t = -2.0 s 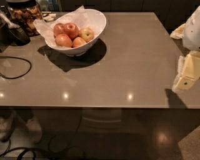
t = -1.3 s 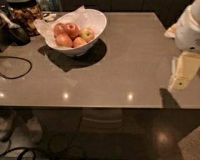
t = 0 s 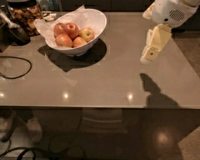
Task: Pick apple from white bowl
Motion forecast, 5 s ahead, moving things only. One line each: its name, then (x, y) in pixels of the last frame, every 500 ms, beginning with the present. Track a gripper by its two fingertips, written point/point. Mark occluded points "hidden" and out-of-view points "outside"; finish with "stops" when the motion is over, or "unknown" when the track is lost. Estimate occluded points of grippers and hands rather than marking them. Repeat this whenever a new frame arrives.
robot gripper: (144, 62)/(147, 51) (142, 59)/(144, 49) (133, 53)/(135, 43) (124, 45)/(127, 36) (121, 42)/(123, 33) (111, 38)/(114, 30) (101, 34)/(102, 26) (98, 32)/(99, 24) (91, 29)/(92, 21) (85, 28)/(86, 21) (78, 28)/(79, 20)

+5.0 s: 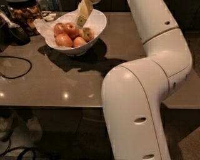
robot gripper: (78, 28)/(79, 20) (77, 29)/(78, 21) (76, 30)/(76, 23) (76, 32)/(76, 24) (77, 33)/(77, 25) (77, 35)/(77, 27) (76, 35)/(75, 28) (74, 36)/(74, 28) (75, 37)/(74, 29) (77, 38)/(76, 30) (77, 39)/(76, 30)

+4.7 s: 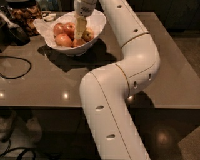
robot gripper: (77, 38)/(77, 30) (77, 39)/(76, 31) (76, 39)/(75, 31) (75, 39)/(74, 31) (74, 39)/(73, 30) (74, 38)/(73, 30) (73, 36)/(72, 28) (73, 35)/(72, 27) (72, 36)/(71, 27) stops

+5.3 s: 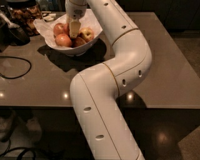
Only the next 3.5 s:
red apple: (71, 31) (71, 30) (71, 30) (69, 27) (67, 25) (64, 22) (61, 18) (58, 16)
robot gripper: (73, 37)/(72, 29) (73, 37)/(72, 29) (73, 37)/(72, 29) (71, 35)/(70, 27) (69, 33)/(68, 25) (67, 31)/(66, 22) (65, 27)/(63, 18) (62, 25)/(60, 15)

